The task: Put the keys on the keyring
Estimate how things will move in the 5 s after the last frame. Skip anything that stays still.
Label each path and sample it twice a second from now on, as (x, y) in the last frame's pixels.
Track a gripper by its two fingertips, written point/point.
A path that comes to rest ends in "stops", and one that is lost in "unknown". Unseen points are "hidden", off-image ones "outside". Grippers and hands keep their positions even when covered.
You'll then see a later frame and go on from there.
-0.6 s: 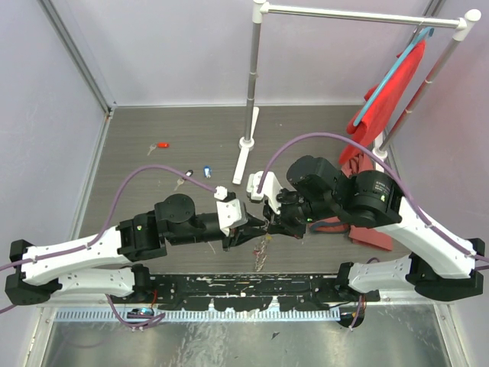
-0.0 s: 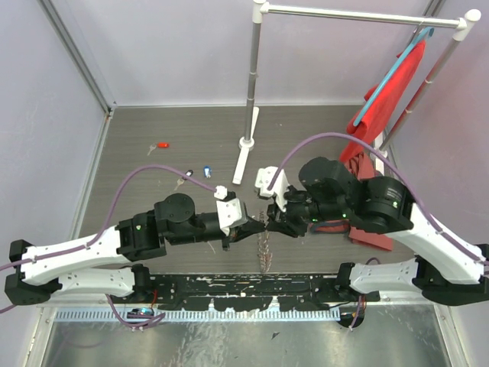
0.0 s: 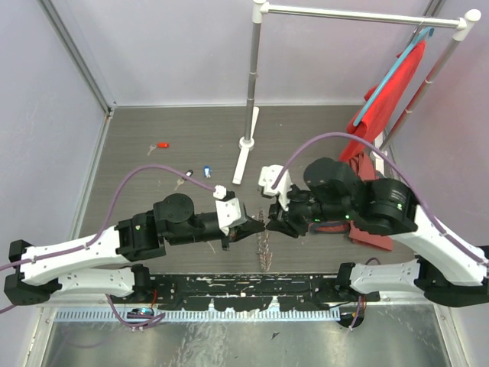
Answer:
large metal keyring disc with small rings: (264, 240) (256, 236) (249, 232) (241, 228) (242, 227) (242, 227) (237, 223) (229, 217) (215, 218) (217, 219) (232, 225)
key with red tag: hidden hidden hidden (244, 219) (244, 218) (244, 218) (240, 222) (228, 234) (217, 234) (208, 223) (206, 218)
robot's left gripper: (265, 226)/(265, 226) (244, 216)/(244, 216) (241, 212)/(241, 212) (241, 211)/(241, 211) (241, 211)/(241, 211) (242, 211)/(242, 211) (241, 208)/(241, 208) (227, 201)/(227, 201) (208, 202)/(208, 202) (217, 205)/(217, 205) (245, 203)/(253, 210)
robot's right gripper: (268, 226)/(270, 218) (270, 214)/(275, 204) (249, 216)/(254, 204) (247, 214)/(248, 212) (248, 215)/(248, 215) (246, 216)/(246, 216) (250, 217)/(254, 204) (248, 203)/(269, 183) (272, 175)/(298, 170) (299, 181)/(325, 180) (306, 188)/(331, 191)

